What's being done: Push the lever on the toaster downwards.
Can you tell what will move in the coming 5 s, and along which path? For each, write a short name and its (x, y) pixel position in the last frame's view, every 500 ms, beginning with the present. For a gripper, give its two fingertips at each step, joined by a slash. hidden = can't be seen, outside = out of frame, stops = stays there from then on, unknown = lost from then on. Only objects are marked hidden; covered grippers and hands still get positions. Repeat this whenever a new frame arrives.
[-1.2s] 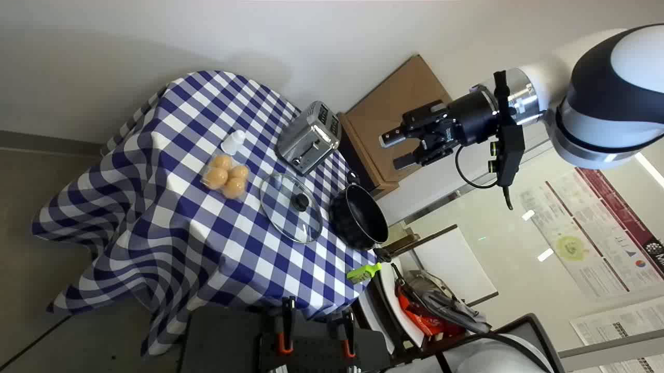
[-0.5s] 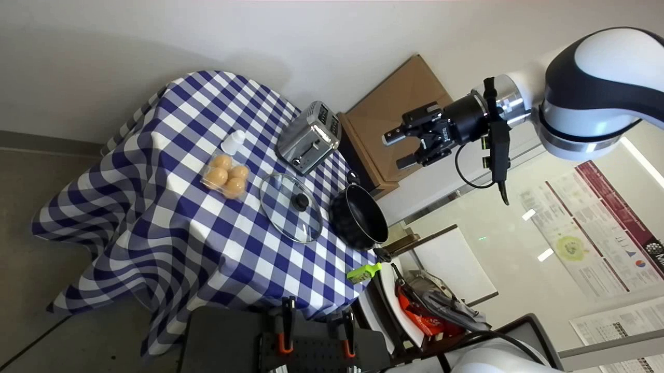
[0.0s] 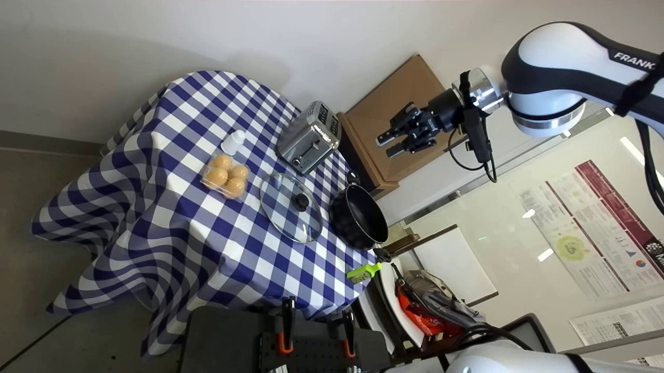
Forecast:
black toaster lever: (315, 145) (315, 145) (315, 145) (315, 145) (315, 145) (315, 145) (315, 146) (311, 149) (303, 157) (302, 157) hidden
gripper: (388, 154)/(378, 144) (366, 144)/(366, 144) (349, 146)/(349, 145) (340, 138)/(340, 138) (332, 131)/(332, 131) (324, 131)/(324, 131) (319, 141)/(319, 141) (310, 149)/(310, 149) (300, 154)/(300, 154) (297, 154)/(296, 154) (277, 163)/(277, 163)

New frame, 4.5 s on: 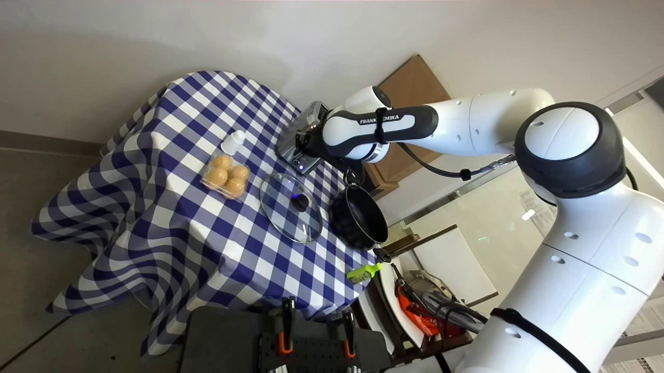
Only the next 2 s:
gripper: (296, 155)/(295, 155) (276, 164)/(275, 164) (302, 199)/(302, 198) (360, 216)/(360, 216) (421, 238)/(413, 227)

